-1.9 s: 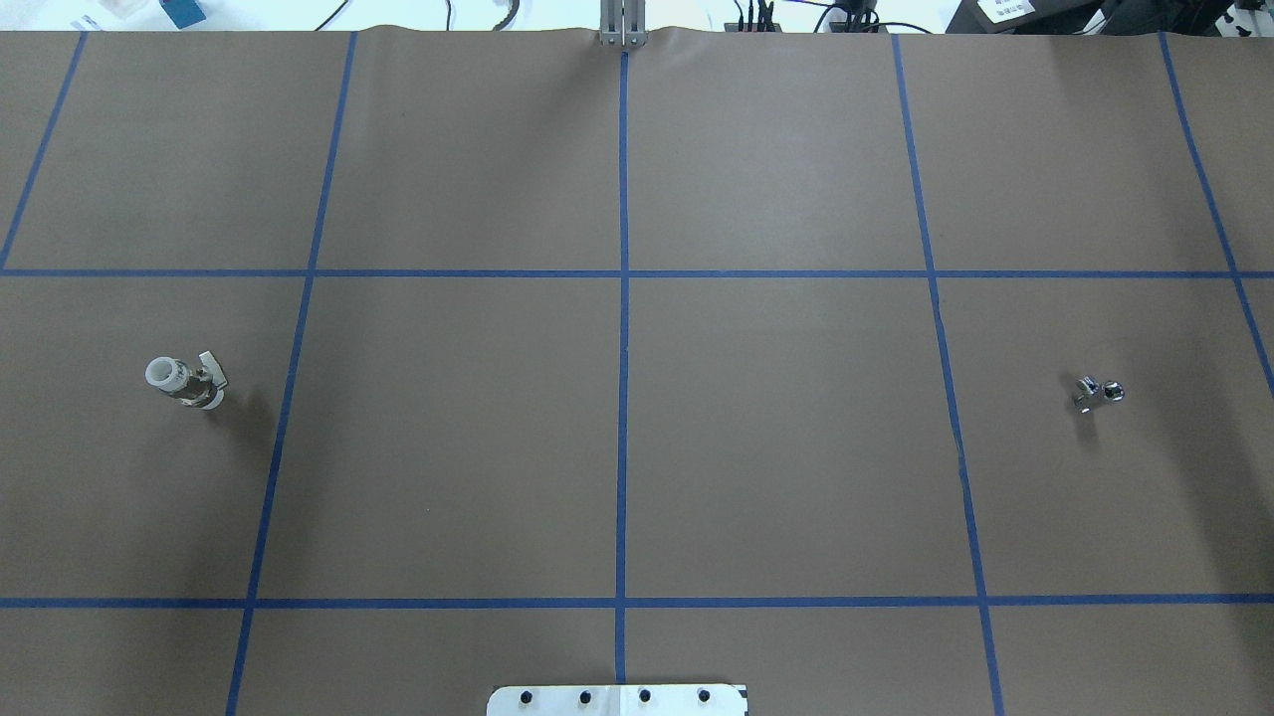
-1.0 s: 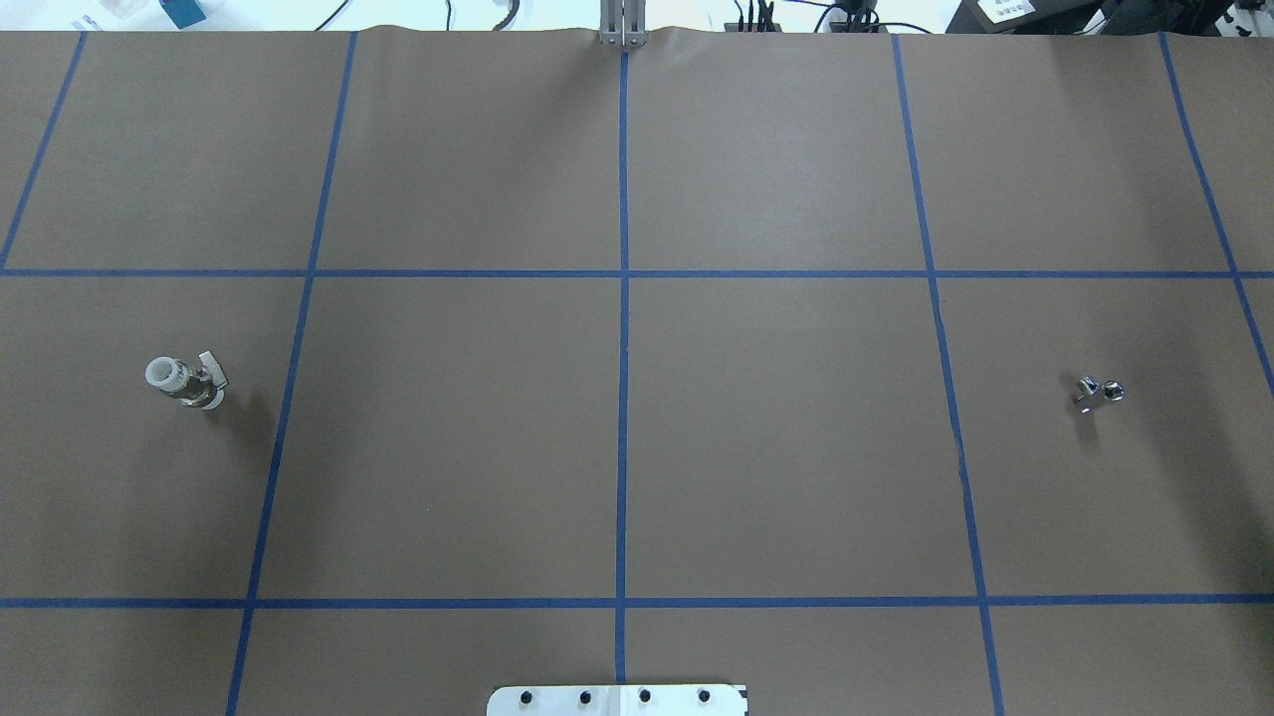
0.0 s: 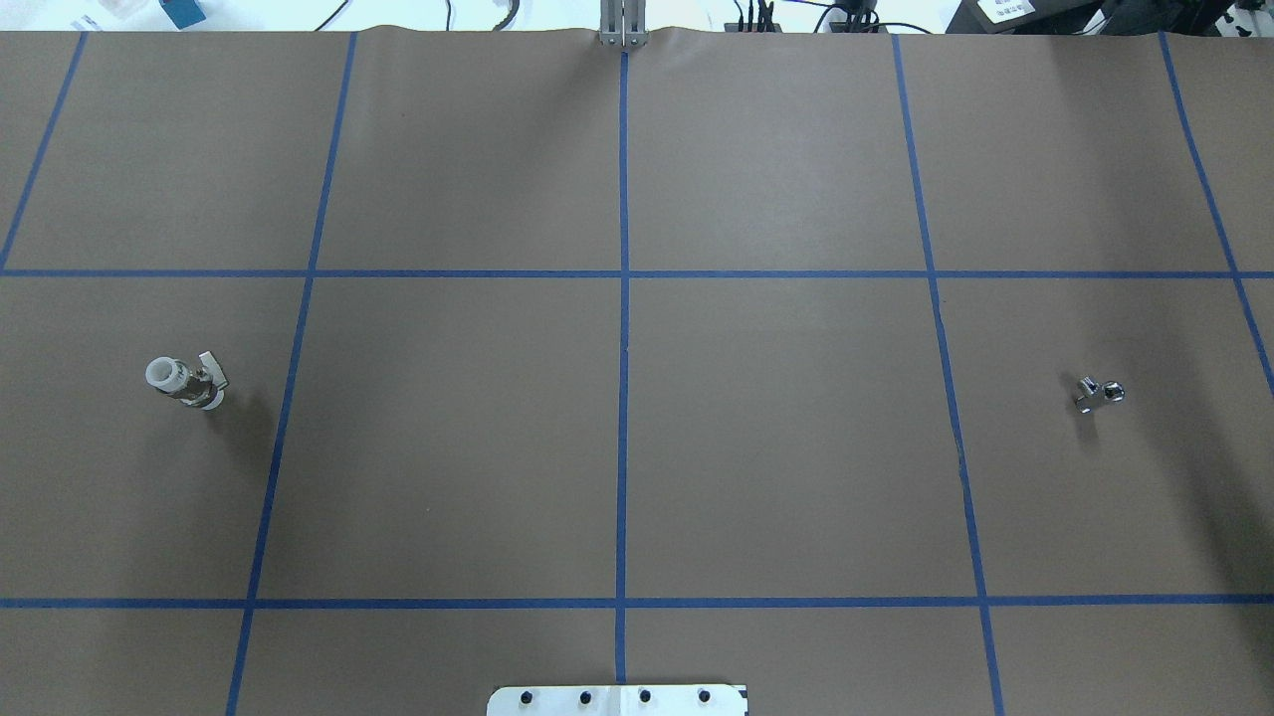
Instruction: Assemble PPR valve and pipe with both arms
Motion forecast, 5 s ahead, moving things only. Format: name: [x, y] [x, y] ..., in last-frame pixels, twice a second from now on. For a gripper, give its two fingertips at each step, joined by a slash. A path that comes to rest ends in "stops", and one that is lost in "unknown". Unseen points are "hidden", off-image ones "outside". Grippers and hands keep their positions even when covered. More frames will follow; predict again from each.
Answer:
white PPR valve with handle: [187, 382] [187, 382] [187, 382] [187, 382] [187, 382] [190, 382] [195, 378] [305, 347] [451, 351] [602, 361] [622, 372]
robot's left gripper: outside [80, 280]/[138, 307] [155, 313]/[212, 348] [173, 340]/[218, 388] [180, 361]/[221, 407] [186, 373]/[216, 405] [194, 371]/[218, 393] [282, 341]/[315, 351] [489, 346]/[528, 348] [598, 354]/[638, 355] [613, 374]/[651, 375]

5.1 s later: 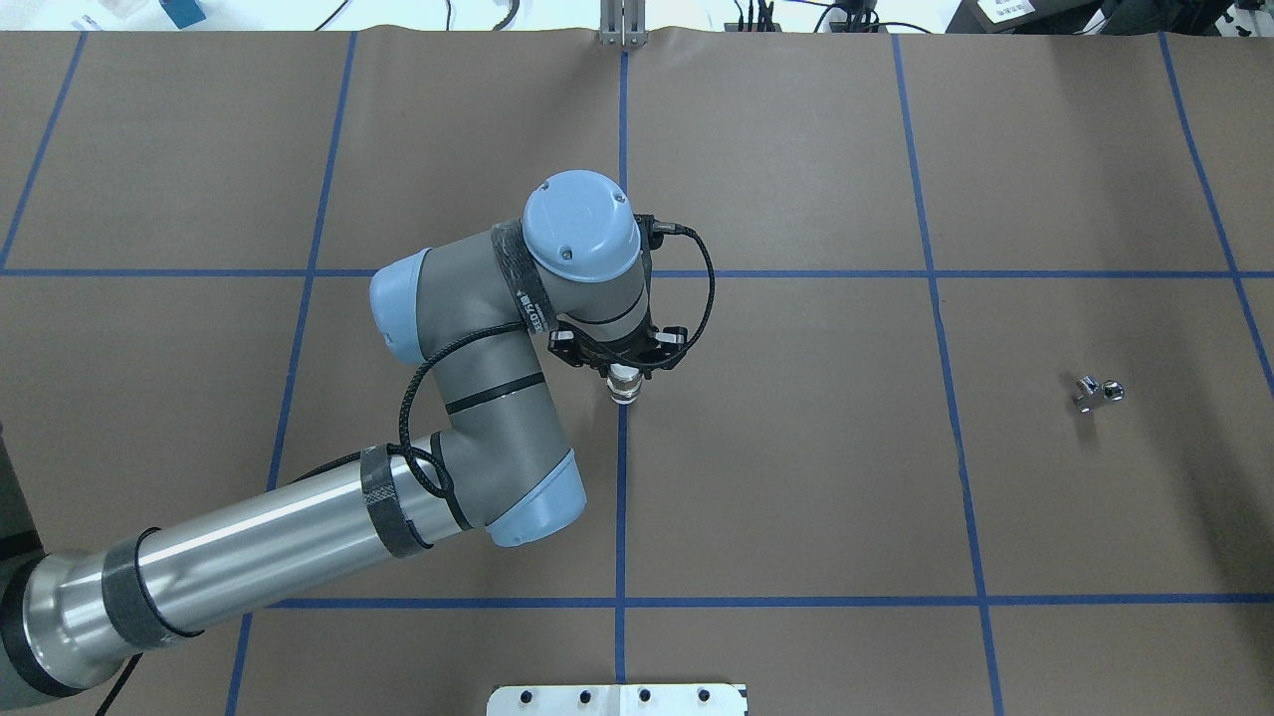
robot's left gripper: [614, 374]/[652, 376] [616, 374]/[653, 376] [596, 363]/[670, 368] [569, 334]/[648, 340] [332, 273]/[416, 296] outside/[37, 228] outside outside stops
robot's right gripper: outside outside outside outside outside [1244, 293]/outside [1137, 329]/[1202, 302] [1092, 371]/[1155, 338] [1093, 381]/[1155, 349] [1072, 388]/[1132, 360] [1089, 401]/[1143, 377]

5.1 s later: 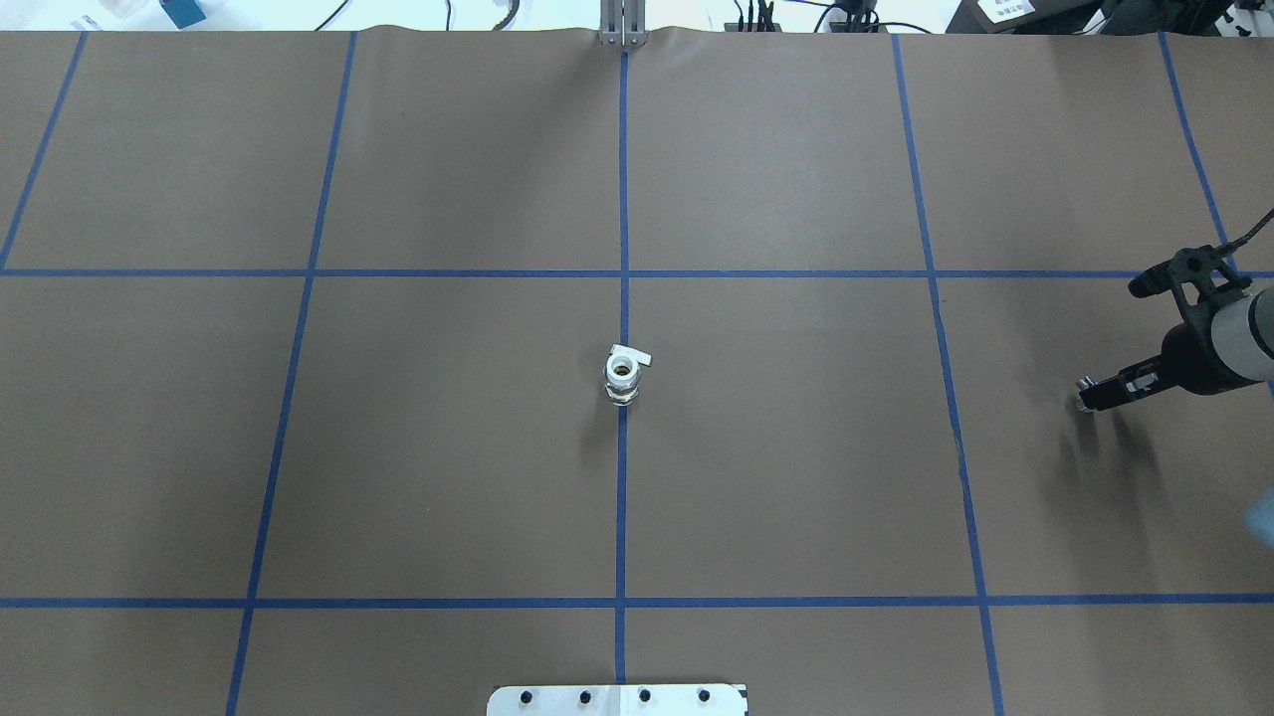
small chrome pipe fitting: [1097, 394] [1095, 393] [1090, 390] [1052, 363] [915, 299] [765, 288] [666, 305] [625, 328] [619, 343] stops
robot's right gripper: [1090, 403]/[1142, 380] [1091, 406]/[1122, 392] [1092, 402]/[1111, 393] [1051, 371]/[1071, 363] [909, 292]/[932, 289] [746, 287]/[773, 289] [651, 307]/[679, 310] [607, 323]/[633, 326] [605, 344]/[631, 347] stops

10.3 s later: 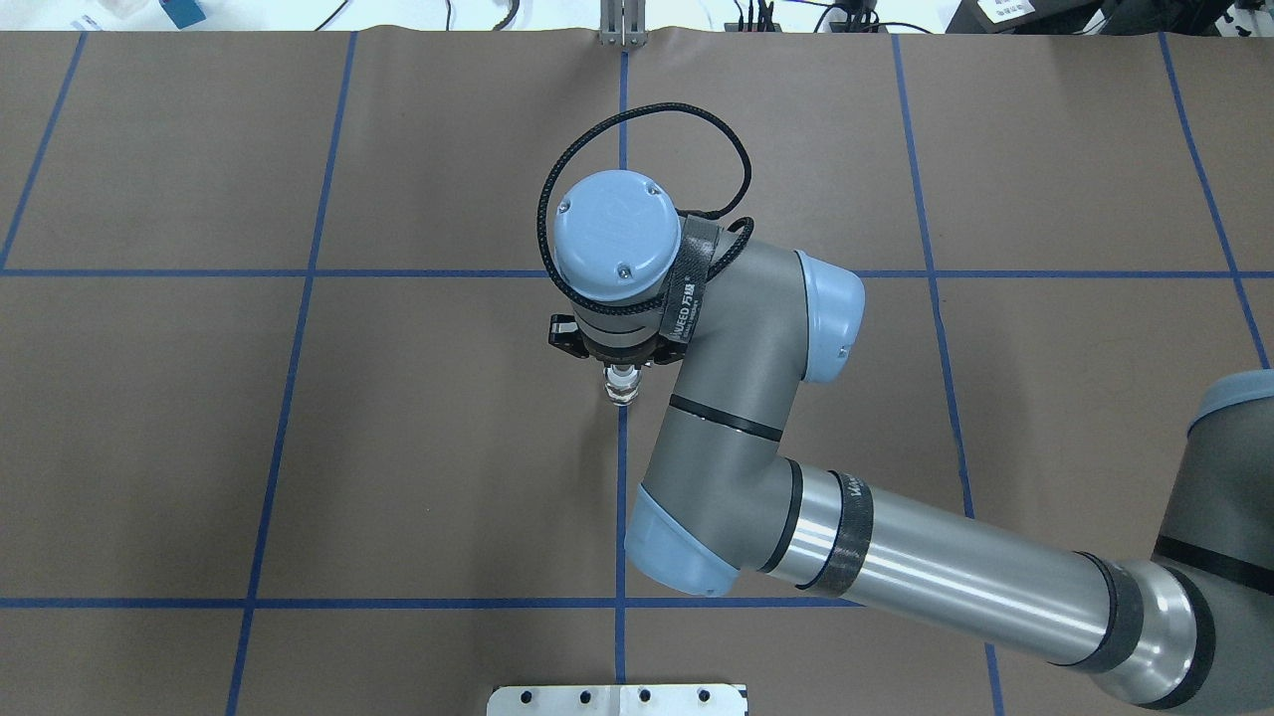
robot's right gripper: [612, 363]/[637, 365] [611, 364]/[636, 366] [611, 364]/[635, 366] [610, 364]/[634, 366] [610, 367]/[634, 368] [608, 368]/[635, 369] [602, 366]/[642, 369] [587, 349]/[648, 353] [636, 265]/[723, 269] [852, 227]/[934, 213] [1099, 238]/[1176, 208]

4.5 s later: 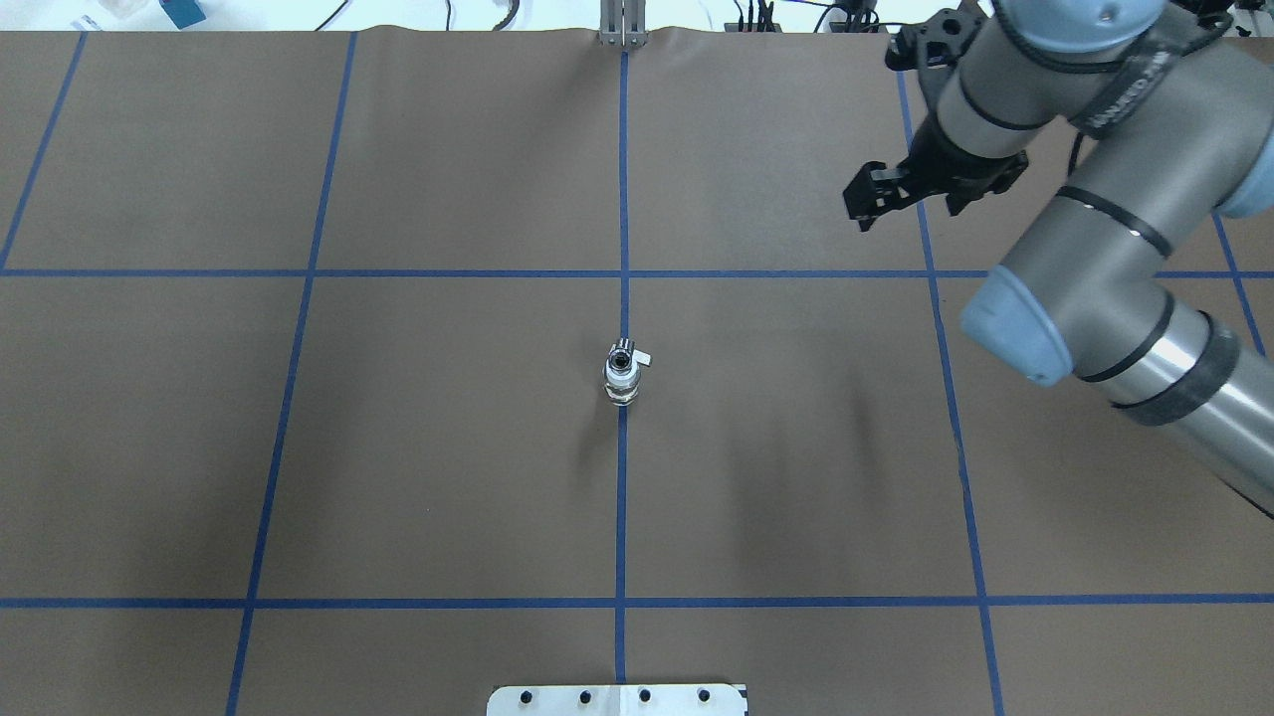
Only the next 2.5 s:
robot's right gripper: [870, 227]/[952, 211] [1116, 240]/[1192, 210] outside outside outside outside

